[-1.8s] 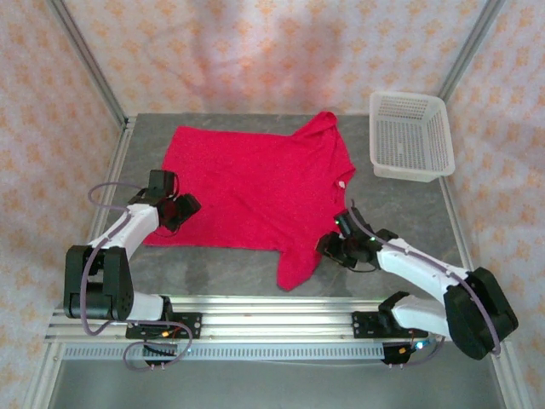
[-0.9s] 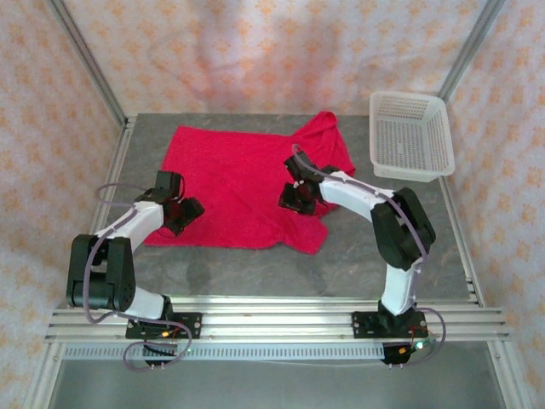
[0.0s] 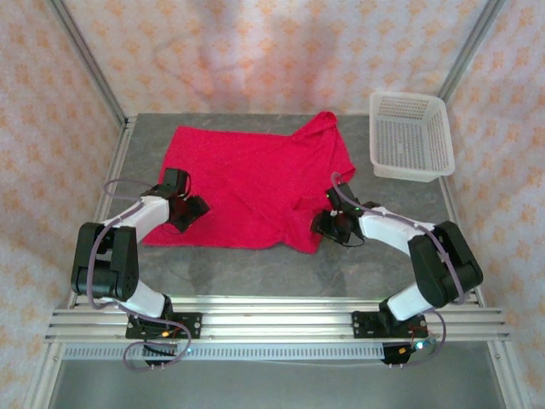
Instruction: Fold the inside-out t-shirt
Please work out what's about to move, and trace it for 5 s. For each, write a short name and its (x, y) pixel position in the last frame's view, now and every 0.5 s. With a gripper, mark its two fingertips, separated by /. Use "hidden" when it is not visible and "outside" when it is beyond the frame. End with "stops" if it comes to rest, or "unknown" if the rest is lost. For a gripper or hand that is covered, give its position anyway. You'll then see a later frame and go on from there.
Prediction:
red t-shirt: (255, 187) (256, 187) (261, 192) (261, 193) (261, 181) (261, 178) (261, 178) (261, 178) (261, 178) (262, 189) (263, 192)
robot's left gripper: (190, 221)/(204, 211) (187, 222)/(201, 211) (186, 223)/(200, 212) (185, 216)/(199, 206) (191, 200)/(205, 191) (185, 202)/(200, 193) (184, 210)/(199, 200) (184, 213)/(199, 204) (184, 213)/(199, 204) (184, 213)/(199, 203) (183, 207)/(199, 198)
robot's right gripper: (315, 228)/(327, 234) (335, 232)/(335, 232) (345, 263)/(360, 275) (324, 227)/(331, 232) (332, 182)/(340, 186) (301, 213)/(312, 215) (295, 237)/(309, 238) (289, 241)/(304, 241) (288, 237)/(304, 236) (285, 258)/(300, 256) (292, 256)/(313, 257)

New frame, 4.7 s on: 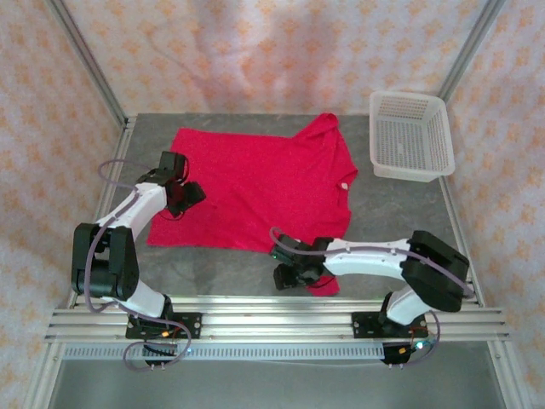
red t-shirt: (262, 196) (263, 189) (264, 182) (265, 175) (265, 175) (265, 175) (265, 175) (265, 175) (265, 175) (265, 178) (264, 185)
robot's left gripper: (183, 207)/(199, 198) (183, 209)/(199, 200) (185, 189)/(199, 179) (188, 172)/(199, 163) (181, 183)/(193, 173) (187, 216)/(200, 207) (187, 215)/(200, 206) stops
robot's right gripper: (282, 282)/(298, 278) (316, 224)/(334, 232) (310, 172)/(325, 179) (311, 140)/(324, 147) (317, 157)/(331, 163) (284, 243)/(290, 241) (288, 245)/(298, 242) (293, 247)/(299, 245) (294, 246)/(299, 245) (297, 249)/(297, 249) (280, 281)/(291, 278)

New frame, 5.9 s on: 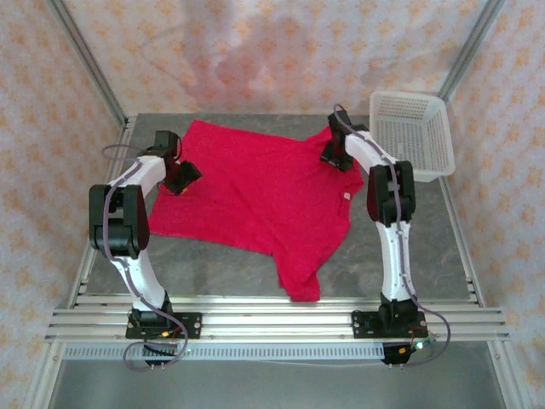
red t-shirt: (263, 198) (265, 188) (265, 186) (265, 186) (265, 186) (264, 181) (263, 169) (262, 160) (250, 150) (257, 170) (258, 219)
robot's left gripper: (186, 187)/(197, 179) (175, 196)/(187, 187) (152, 227)/(163, 215) (156, 236)/(164, 226) (160, 230)/(161, 229) (162, 229)/(162, 228) (155, 206)/(155, 206) (140, 168)/(141, 168) (112, 129)/(113, 128) (42, 112)/(42, 111) (141, 127)/(142, 126)
robot's right gripper: (326, 162)/(337, 168) (315, 139)/(327, 146) (308, 155)/(323, 160) (323, 195)/(339, 200) (342, 256)/(349, 259) (329, 266)/(338, 270) (339, 221)/(339, 221) (361, 168)/(361, 168) (387, 108)/(387, 108) (477, 92)/(477, 92) (373, 96)/(373, 96)

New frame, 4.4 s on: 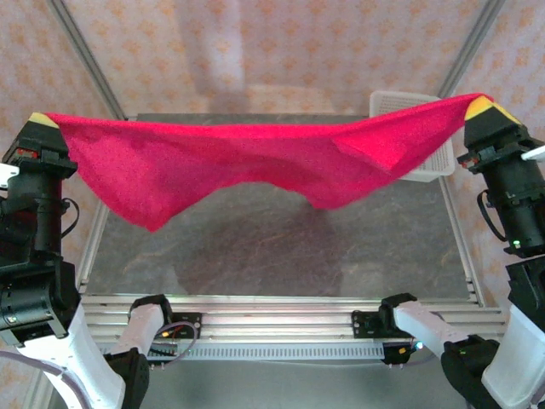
red t-shirt: (257, 157) (256, 220) (267, 215) (265, 212) (266, 213) (268, 214) (268, 214) (268, 214) (268, 213) (269, 212) (269, 208)
robot's left gripper: (38, 115)/(38, 114) (124, 119)/(124, 118) (167, 158)/(179, 147) (181, 164)/(196, 152) (192, 209)/(206, 198) (179, 198)/(194, 186) (179, 197)/(194, 185) (182, 201)/(197, 190) (182, 203)/(197, 191) (183, 203)/(198, 191) (192, 181)/(206, 170)
robot's right gripper: (474, 96)/(474, 96) (391, 88)/(391, 88) (325, 111)/(334, 115) (317, 154)/(330, 159) (324, 207)/(334, 213) (324, 167)/(334, 172) (325, 155)/(334, 161) (325, 157)/(327, 159) (324, 146)/(324, 146) (293, 96)/(305, 105) (314, 145)/(329, 153)

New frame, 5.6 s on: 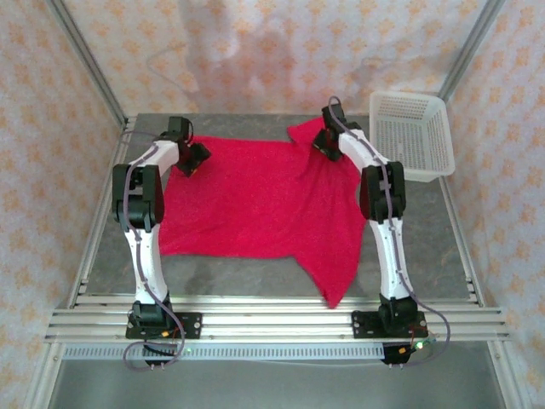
red t-shirt: (270, 201) (268, 188) (267, 185) (268, 180) stops
robot's left gripper: (194, 169)/(206, 158) (184, 164)/(196, 153) (181, 209)/(195, 198) (171, 206)/(183, 195) (159, 206)/(171, 195) (157, 235)/(169, 225) (162, 225)/(163, 224) (162, 218)/(163, 217) stops
robot's right gripper: (317, 147)/(328, 154) (319, 135)/(330, 143) (317, 192)/(326, 195) (335, 184)/(343, 188) (338, 186)/(349, 190) (337, 213)/(348, 216) (330, 258)/(337, 259) (316, 259)/(323, 260) (314, 249)/(314, 249) (324, 249)/(332, 251) (330, 262)/(340, 265)

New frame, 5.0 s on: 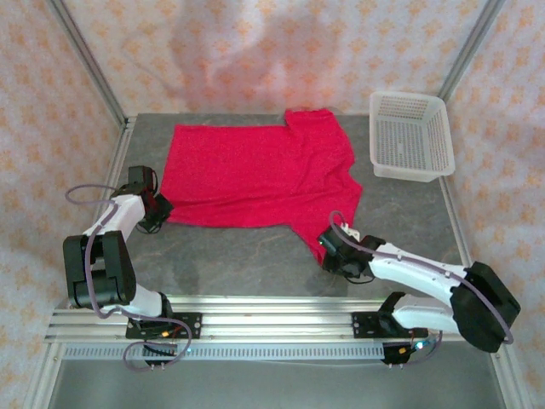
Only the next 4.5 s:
red t-shirt: (269, 178) (268, 177) (269, 178) (269, 187) (267, 196) stops
robot's left gripper: (163, 218)/(163, 217) (157, 214)/(158, 214) (153, 214)/(153, 214) (144, 218)/(145, 217) (156, 210)/(157, 210) (159, 202)/(159, 202) (158, 201)/(158, 200) (147, 226)/(147, 226) (156, 231)/(156, 230) (161, 217)/(161, 217)
robot's right gripper: (330, 262)/(340, 265) (348, 220)/(348, 220) (360, 243)/(360, 243) (373, 235)/(373, 235) (361, 211)/(361, 211) (351, 170)/(351, 170) (342, 166)/(342, 166) (367, 208)/(367, 208) (351, 195)/(351, 195) (336, 176)/(336, 176)

